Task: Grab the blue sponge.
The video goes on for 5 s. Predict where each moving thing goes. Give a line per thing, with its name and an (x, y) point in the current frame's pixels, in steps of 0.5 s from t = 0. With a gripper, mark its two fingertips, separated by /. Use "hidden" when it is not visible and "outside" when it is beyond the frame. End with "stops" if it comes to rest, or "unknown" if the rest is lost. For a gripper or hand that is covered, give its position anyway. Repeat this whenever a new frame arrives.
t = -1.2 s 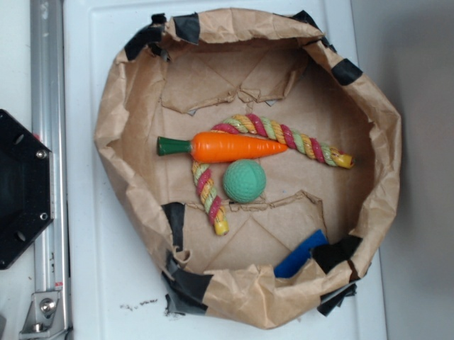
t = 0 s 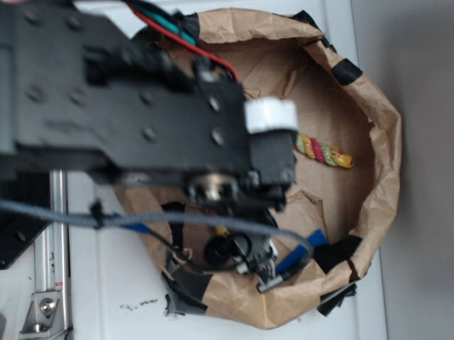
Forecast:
blue sponge: (303, 258) (305, 263) (306, 265) (305, 262) (309, 266) (311, 268) (311, 268) hidden hidden (256, 229) (254, 236)
orange toy carrot: hidden hidden hidden hidden (221, 147) (221, 147) (221, 147) (221, 147) (221, 147) hidden (202, 113)
black robot gripper: (245, 138)/(252, 223) (283, 147)/(287, 232) (304, 149)/(307, 237) (298, 149)/(303, 245) (298, 184)/(298, 282) (310, 193)/(313, 288) (313, 195)/(320, 291) (300, 182)/(302, 280) (281, 159)/(281, 257) (274, 143)/(283, 239) (279, 172)/(284, 271)

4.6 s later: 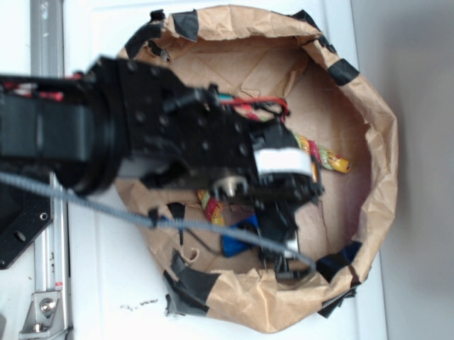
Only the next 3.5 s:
blue sponge: (256, 229) (254, 238) hidden (241, 237) (237, 247) (233, 253) (216, 258) (220, 215)
black robot gripper: (278, 147)/(287, 245) (280, 178)/(283, 277) (253, 191)/(243, 283) (234, 182)/(238, 264) (247, 197)/(249, 263) (252, 208)/(250, 263) (239, 223)/(236, 271) (241, 188)/(240, 234)

